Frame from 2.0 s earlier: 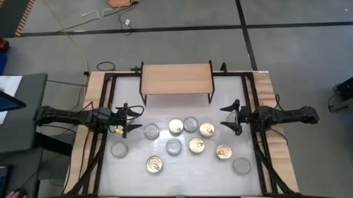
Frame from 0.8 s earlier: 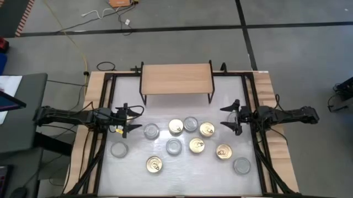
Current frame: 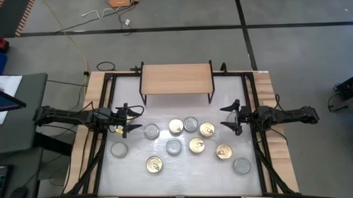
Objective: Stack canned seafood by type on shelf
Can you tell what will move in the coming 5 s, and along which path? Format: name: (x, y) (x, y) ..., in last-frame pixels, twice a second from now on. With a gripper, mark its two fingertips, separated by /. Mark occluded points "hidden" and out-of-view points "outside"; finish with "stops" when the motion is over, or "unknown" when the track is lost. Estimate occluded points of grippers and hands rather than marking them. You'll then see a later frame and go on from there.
robot's left gripper: (142, 117)/(142, 126) (142, 117)/(142, 126) (142, 117)/(142, 126) (142, 117)/(142, 126) (142, 117)/(142, 126) (142, 116)/(142, 125) (142, 116)/(143, 121) (154, 124)/(158, 131) (180, 133)/(185, 139) (185, 140)/(190, 145) (186, 141)/(191, 145)
robot's right gripper: (220, 122)/(220, 109) (220, 122)/(220, 109) (220, 119)/(220, 107) (218, 112)/(222, 99) (216, 112)/(226, 106) (216, 135)/(226, 133) (215, 143)/(225, 142) (215, 138)/(225, 134) (203, 140)/(212, 137) (200, 148)/(208, 144) (197, 149)/(205, 146)

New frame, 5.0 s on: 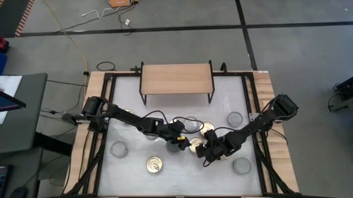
gold pull-tab can: (196, 146) (196, 146) (194, 146) (189, 147) (188, 148) (187, 148) (187, 150) stops
silver can: (174, 147) (174, 147) (174, 147) (172, 147) (171, 148) (171, 149) (170, 150) (170, 153) (168, 156) (167, 159) (172, 167)
robot's left gripper: (186, 141)/(191, 145) (185, 138)/(191, 142) (184, 137)/(190, 141) (182, 138)/(188, 142) (180, 139)/(186, 143) (180, 139)/(186, 143) (179, 141)/(186, 145) (180, 146)/(187, 149) (179, 150)/(187, 151) (179, 154)/(187, 155) (184, 158)/(191, 158)
robot's right gripper: (197, 149)/(205, 146) (197, 149)/(204, 146) (195, 147)/(201, 145) (194, 146)/(197, 145) (192, 147)/(195, 146) stops

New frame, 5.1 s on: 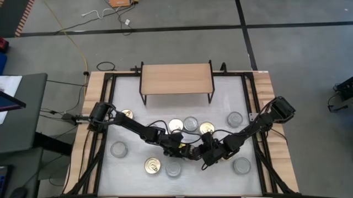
gold pull-tab can: (188, 152) (188, 151) (191, 148) (191, 134) (177, 95) (162, 69) (160, 67) (161, 70) (165, 79) (168, 83) (167, 83)
robot's left gripper: (184, 157)/(191, 157) (187, 153)/(191, 153) (188, 152)/(192, 152) (192, 139)/(195, 139) (172, 91)/(176, 90) (161, 71)/(164, 69) (161, 69)/(164, 67) (160, 76)/(164, 74) (165, 92)/(167, 88) (169, 85)/(171, 81) (167, 83)/(169, 78)
robot's right gripper: (196, 148)/(196, 148) (196, 148)/(196, 148) (201, 147)/(202, 147) (217, 144)/(219, 142) (218, 147)/(220, 144) (217, 132)/(220, 131) (214, 123)/(217, 121) (225, 123)/(227, 121) (231, 124)/(232, 122) stops

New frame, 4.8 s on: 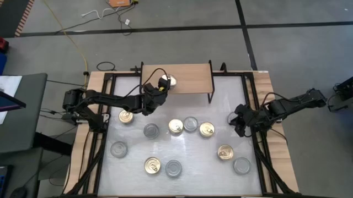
robot's left gripper: (168, 84)/(170, 79) (164, 85)/(166, 79) (164, 86)/(167, 79) (164, 87)/(167, 79) (164, 87)/(167, 79) (167, 89)/(170, 82) (169, 90)/(172, 82) (173, 90)/(176, 83) (172, 92)/(177, 86) (165, 95)/(173, 96) (162, 102)/(171, 105)
robot's right gripper: (230, 124)/(231, 122) (230, 124)/(231, 122) (230, 124)/(231, 121) (226, 113)/(227, 110) (195, 103)/(195, 102) (178, 94)/(178, 94) (171, 93)/(171, 93) (172, 85)/(172, 85) (178, 85)/(178, 85) (203, 103)/(203, 103) (213, 114)/(213, 114)

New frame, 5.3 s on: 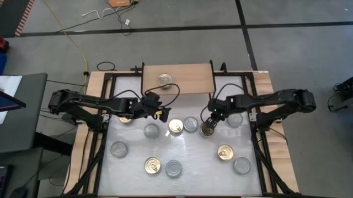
gold pull-tab can: (207, 130) (207, 130) (195, 143) (192, 147) (192, 147) (191, 147) (191, 147) (189, 149) (186, 152) (188, 154) (190, 155)
robot's left gripper: (163, 102)/(171, 108) (164, 106)/(172, 111) (163, 122)/(170, 127) (169, 142)/(176, 145) (180, 143)/(186, 147) (183, 144)/(190, 148) (180, 143)/(187, 146) (180, 144)/(188, 147) (178, 149)/(186, 150) (181, 151)/(189, 151) (183, 153)/(191, 153)
robot's right gripper: (211, 118)/(212, 118) (214, 121)/(214, 121) (203, 140)/(203, 140) (216, 146)/(216, 146) (209, 146)/(209, 145) (204, 144)/(205, 142) (199, 146)/(201, 144) (194, 147)/(195, 145) (191, 149)/(192, 148) stops

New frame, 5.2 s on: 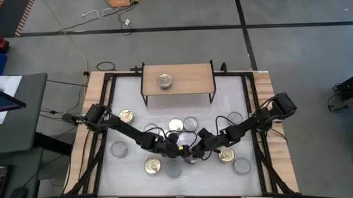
gold pull-tab can: (191, 156) (190, 154) (190, 151) (189, 149) (190, 145) (190, 147) (189, 150) (188, 152) stops
silver can: (173, 169) (175, 171) (178, 173) (180, 175) stops
robot's left gripper: (183, 155)/(191, 155) (183, 161)/(190, 160) (187, 163)/(194, 162) (188, 161)/(195, 159) (187, 152)/(194, 151) (187, 148)/(194, 146) (187, 149)/(194, 147) (180, 149)/(189, 149) (177, 148)/(187, 149) (173, 150)/(183, 152) (175, 152)/(184, 153)
robot's right gripper: (193, 148)/(193, 148) (193, 149)/(193, 149) (192, 149)/(192, 149) (195, 147)/(195, 147) (200, 141)/(200, 141) (197, 141)/(197, 140) (192, 149)/(192, 148) (192, 148)/(192, 147) (194, 148)/(194, 148) (198, 152)/(198, 152) (196, 153)/(198, 152)

